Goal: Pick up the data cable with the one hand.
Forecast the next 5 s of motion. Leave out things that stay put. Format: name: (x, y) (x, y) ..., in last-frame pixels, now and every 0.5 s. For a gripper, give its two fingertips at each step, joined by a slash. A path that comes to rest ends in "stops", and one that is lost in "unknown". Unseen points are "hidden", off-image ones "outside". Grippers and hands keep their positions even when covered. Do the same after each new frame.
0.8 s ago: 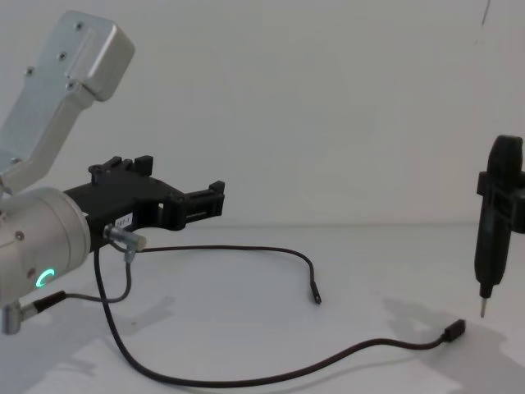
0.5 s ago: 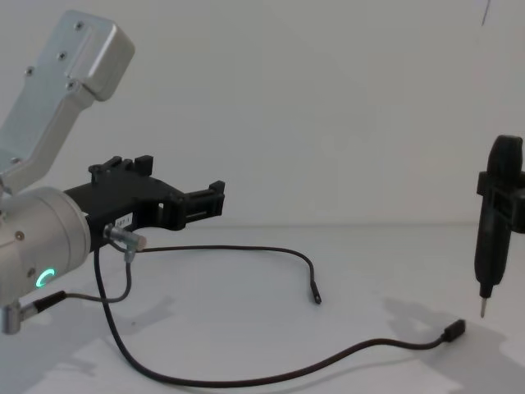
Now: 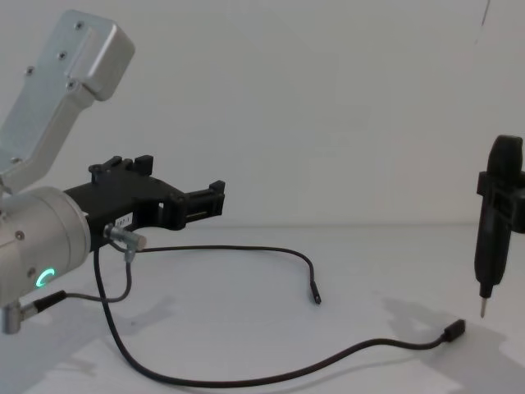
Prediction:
black data cable: (256, 322) (256, 322) (256, 322) (256, 322) (256, 322) (256, 322) (256, 322) (256, 322) (256, 322) (253, 319) (247, 313)
black test pen: (495, 220) (495, 220) (495, 220) (495, 220) (495, 220) (495, 220) (495, 220) (495, 220) (495, 220) (495, 212) (494, 194)
left gripper: (219, 198)/(145, 165) (232, 205)/(161, 171) (245, 212)/(177, 178) (289, 232)/(225, 200) (341, 256)/(282, 225) (370, 286)/(313, 249) (393, 318)/(337, 272) (393, 333)/(347, 293) (393, 348)/(356, 314) (388, 351)/(360, 324) (375, 337)/(355, 316)
right gripper: (482, 185)/(500, 179) (482, 185)/(500, 179) (482, 185)/(500, 179) (482, 185)/(500, 179) (482, 185)/(500, 179) (482, 185)/(500, 179) (482, 185)/(500, 179) (482, 185)/(500, 179) (482, 185)/(500, 179) (482, 177)/(500, 172) (482, 158)/(500, 154)

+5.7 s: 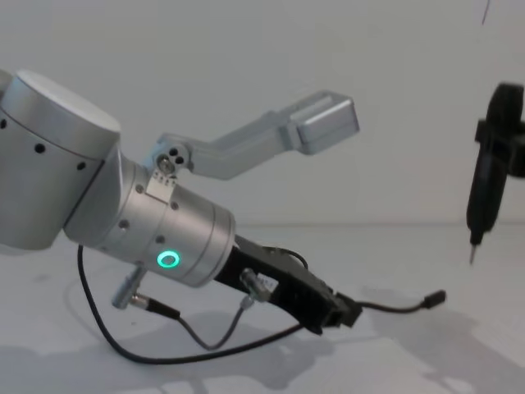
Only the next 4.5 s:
black data cable: (238, 304) (232, 293) (226, 282) stops
black test pen: (492, 167) (486, 138) (480, 109) (468, 120) (466, 128) (464, 139) (460, 143) (455, 146) stops
left gripper: (357, 316)/(349, 306) (350, 290)/(342, 281) (344, 264)/(336, 255) (343, 261)/(336, 252) stops
right gripper: (481, 132)/(499, 128) (476, 103)/(494, 100) (471, 75)/(489, 71) (460, 86)/(478, 84) (459, 95)/(477, 93) (457, 107)/(475, 104) (452, 111)/(470, 108) (447, 114)/(465, 111) (445, 115)/(463, 112) (444, 116)/(462, 113)

